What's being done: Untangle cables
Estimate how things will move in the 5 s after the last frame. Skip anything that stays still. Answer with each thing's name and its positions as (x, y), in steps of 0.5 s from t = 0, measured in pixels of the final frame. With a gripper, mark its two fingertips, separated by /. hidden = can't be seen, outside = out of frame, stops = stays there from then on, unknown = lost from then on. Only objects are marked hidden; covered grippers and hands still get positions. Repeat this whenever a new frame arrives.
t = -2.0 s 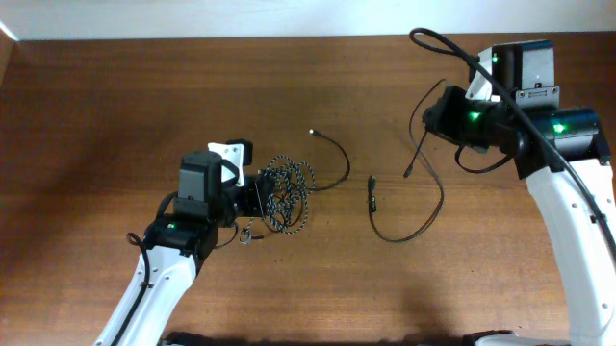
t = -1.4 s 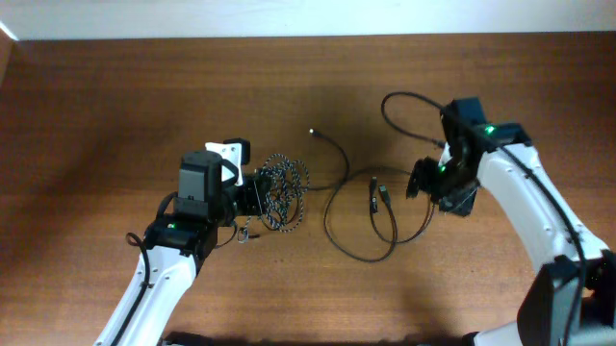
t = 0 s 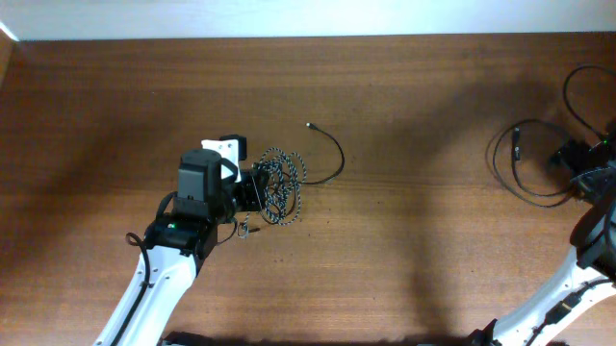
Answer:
thick black cable: (532, 165) (569, 177) (598, 185) (598, 185) (598, 185) (598, 185) hidden hidden hidden hidden hidden
black-and-white braided cable: (277, 186) (277, 186) (283, 172) (301, 113) (277, 114) (309, 119) (409, 134) (365, 147) (382, 153) (354, 161) (343, 166)
thin black cable: (302, 178) (302, 178) (305, 167) (315, 125) (306, 136) (337, 138) (417, 131) (375, 124) (386, 128) (355, 125) (342, 145)
robot's left gripper: (264, 175)/(265, 175) (263, 175)/(265, 175) (264, 175)/(265, 174) (263, 98)/(264, 97) (253, 110)/(253, 110) (263, 112)/(263, 112) (222, 193)/(243, 156) (290, 161)/(317, 177) (299, 169)/(335, 179) (275, 152)/(309, 163) (293, 157)/(334, 178)
robot's right gripper: (550, 170)/(578, 196) outside outside/(584, 4) (324, 127)/(348, 131) (299, 144)/(310, 148) (298, 120)/(311, 127) (470, 52)/(470, 52) (369, 68)/(369, 67) (364, 44)/(364, 45) (401, 8)/(401, 9) (341, 31)/(341, 31)

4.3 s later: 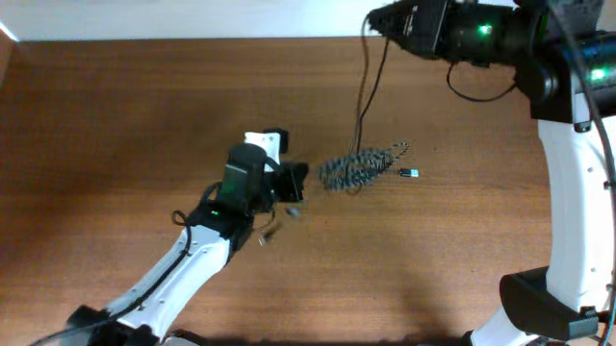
black-and-white braided cable: (353, 171) (356, 146) (324, 195) (326, 221) (326, 203) (329, 175) (339, 173) (343, 171) (342, 169) (342, 166) (291, 150)
thin black cable: (358, 135) (350, 111) (330, 197) (327, 220) (326, 205) (330, 180) (338, 179) (340, 177) (338, 175) (335, 173) (312, 161)
robot's left gripper: (305, 167)/(305, 167) (336, 174)/(336, 174) (277, 155)/(321, 185) (170, 199)/(201, 162) (174, 208)/(202, 169) (262, 133)/(294, 164) (291, 133)/(309, 144) (314, 131)/(322, 134) (242, 171)/(267, 149) (316, 152)/(316, 152) (252, 135)/(252, 135)
robot's right gripper: (378, 17)/(379, 17) (342, 28)/(342, 28) (341, 34)/(341, 33) (311, 170)/(337, 167) (313, 126)/(313, 126) (336, 178)/(336, 177) (336, 178)/(336, 178) (336, 178)/(336, 178) (332, 140)/(333, 140) (325, 149)/(328, 142) (324, 138)/(334, 140)

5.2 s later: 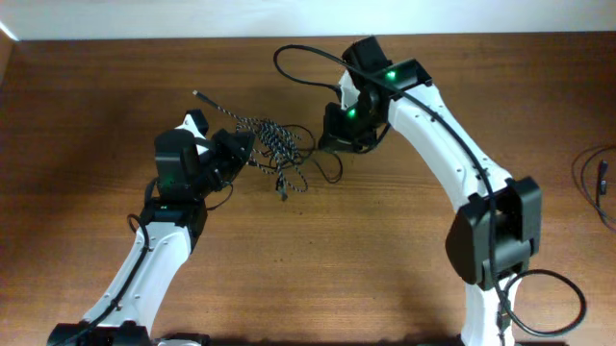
black-and-white braided cable: (270, 143) (274, 155) (277, 167) (293, 163) (326, 134) (324, 128) (298, 137) (272, 146) (280, 163) (292, 164) (293, 151)
thin black cable: (302, 157) (304, 159) (305, 162) (314, 160) (333, 152) (327, 151) (305, 154) (283, 157) (293, 170) (310, 165) (317, 144)
robot's left gripper: (252, 135)/(252, 135) (256, 142)/(256, 141) (253, 155)/(253, 155) (253, 162)/(254, 161) (248, 183)/(272, 156) (282, 160)/(310, 152) (236, 156)/(237, 156) (226, 160)/(227, 160) (273, 163)/(273, 163) (276, 159)/(276, 159) (278, 161)/(278, 161)
robot's right gripper: (318, 147)/(325, 149) (321, 149)/(321, 149) (373, 122)/(415, 137) (288, 182)/(312, 151) (299, 145)/(299, 145) (324, 126)/(324, 126) (314, 132)/(318, 134) (277, 148)/(288, 128) (266, 159)/(281, 157) (293, 87)/(293, 86) (322, 62)/(322, 62)

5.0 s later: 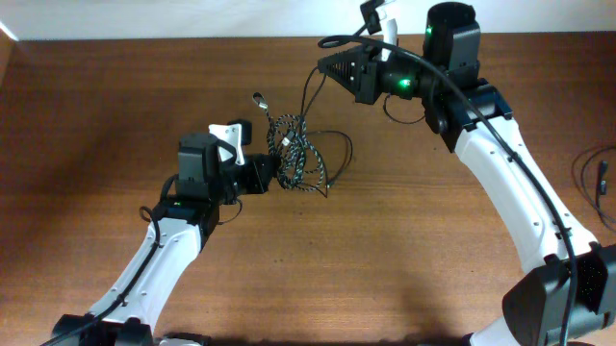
black-and-white braided cable: (293, 151) (297, 156) (291, 161) (283, 153) (275, 144) (270, 138) (266, 133) (263, 132) (261, 143) (266, 135) (262, 145)
thin black cable: (317, 144) (319, 146) (310, 154) (300, 154) (291, 154) (287, 157) (289, 162) (289, 168) (291, 176) (311, 179) (308, 180)
robot's left gripper: (278, 161)/(278, 161) (277, 169)/(277, 169) (271, 171)/(272, 171) (271, 171)/(271, 171) (264, 165)/(264, 165) (261, 169)/(262, 169) (248, 181)/(248, 181) (278, 161)/(278, 161) (231, 209)/(232, 206) (260, 158)/(261, 157) (242, 195)/(242, 194)
robot's right gripper: (322, 62)/(322, 62) (414, 62)/(414, 62) (317, 123)/(329, 114) (311, 70)/(311, 70) (334, 160)/(360, 149) (273, 169)/(290, 158) (407, 27)/(407, 27) (302, 147)/(317, 125) (493, 39)/(494, 38) (295, 188)/(305, 167) (324, 135)/(324, 135)

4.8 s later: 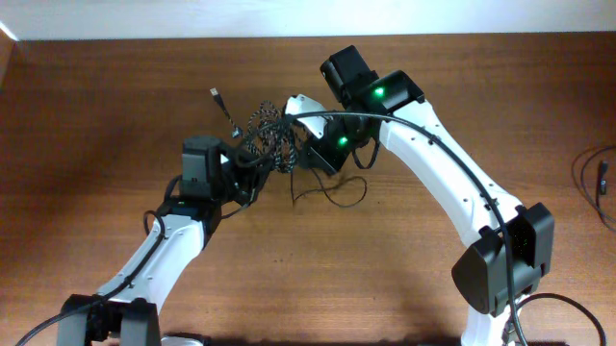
black-and-white braided cable: (268, 135) (250, 165) (247, 163) (197, 124) (215, 114) (256, 141) (249, 161) (515, 181) (496, 178) stops
thin black cable: (313, 176) (298, 187) (395, 143) (452, 150) (512, 128) (556, 79) (534, 67) (546, 79) stops
robot's left gripper: (273, 163)/(273, 162) (251, 207)/(251, 206) (217, 235)/(217, 231) (120, 104)/(120, 103) (199, 129)/(199, 129) (224, 145)/(225, 145) (224, 153)/(226, 151) (495, 173)/(495, 173) (474, 148)/(506, 170) (46, 31)/(132, 27) outside
robot's right gripper: (302, 164)/(302, 164) (289, 172)/(306, 150) (394, 48)/(394, 48) outside outside (577, 82)/outside (541, 77)/(561, 104) outside outside outside (496, 325)/outside

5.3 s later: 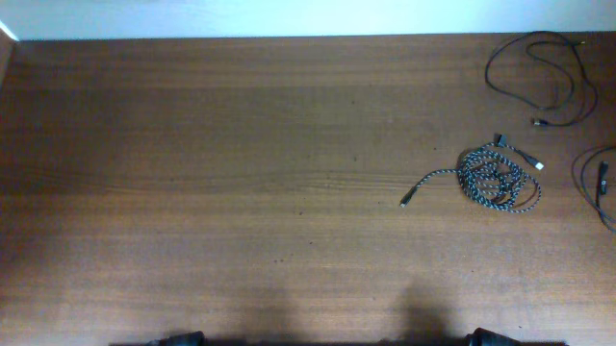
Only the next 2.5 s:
robot's left gripper: outside/(89, 344) outside outside (77, 312)/(183, 315) (138, 204)/(195, 201) (145, 217)/(199, 208)
robot's right gripper: outside outside (471, 209)/(525, 200) (465, 207)/(511, 210) (464, 206)/(509, 210) (459, 207)/(505, 209)

